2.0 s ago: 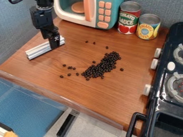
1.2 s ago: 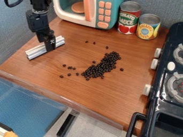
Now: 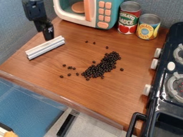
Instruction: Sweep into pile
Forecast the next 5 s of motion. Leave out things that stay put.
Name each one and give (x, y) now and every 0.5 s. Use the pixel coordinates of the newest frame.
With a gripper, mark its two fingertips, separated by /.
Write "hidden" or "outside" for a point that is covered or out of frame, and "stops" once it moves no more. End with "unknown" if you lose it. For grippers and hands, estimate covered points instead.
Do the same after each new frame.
silver aluminum bar: (45, 48) (45, 48) (45, 47) (49, 44) (55, 39) (58, 39) (64, 40) (70, 41) (76, 44) (82, 47) (88, 50)
black robot gripper: (49, 40)/(40, 31) (47, 47)/(38, 39) (45, 51)/(39, 44) (47, 48)/(44, 43) (54, 43)/(51, 38) (56, 43)/(53, 38) (62, 43)/(59, 39) (68, 45)/(65, 40) (74, 47)/(71, 43) (79, 50)/(77, 45) (85, 53)/(83, 48)

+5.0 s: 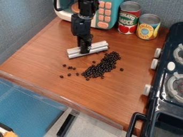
silver aluminum bar: (88, 50) (90, 56) (92, 62) (90, 47) (73, 30) (51, 35) (45, 45) (47, 53) (51, 59) (57, 64) (62, 67)
dark coffee beans: (101, 66) (102, 67) (104, 69) stops
black robot gripper: (85, 53)/(83, 48) (87, 60)/(85, 55) (89, 66)/(87, 60) (87, 52)/(84, 46) (71, 35)/(67, 29) (49, 40)/(45, 35) (43, 50)/(40, 44) (46, 58)/(42, 52) (51, 64)/(46, 58) (57, 68)/(52, 63) (62, 72)/(56, 66)

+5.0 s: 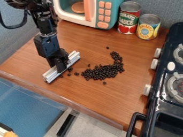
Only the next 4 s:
silver aluminum bar: (62, 67) (63, 67) (67, 65) (81, 63) (90, 63) (93, 63) (78, 45) (70, 48) (71, 51)
dark coffee beans: (104, 70) (104, 70) (104, 70) (105, 70) (107, 70) (109, 72) stops
black robot gripper: (62, 72)/(56, 66) (65, 71)/(58, 67) (70, 70)/(61, 67) (84, 67)/(74, 65) (92, 67)/(83, 65) (96, 67)/(86, 65) (81, 49)/(71, 47) (72, 52)/(63, 49) (72, 53)/(58, 52)

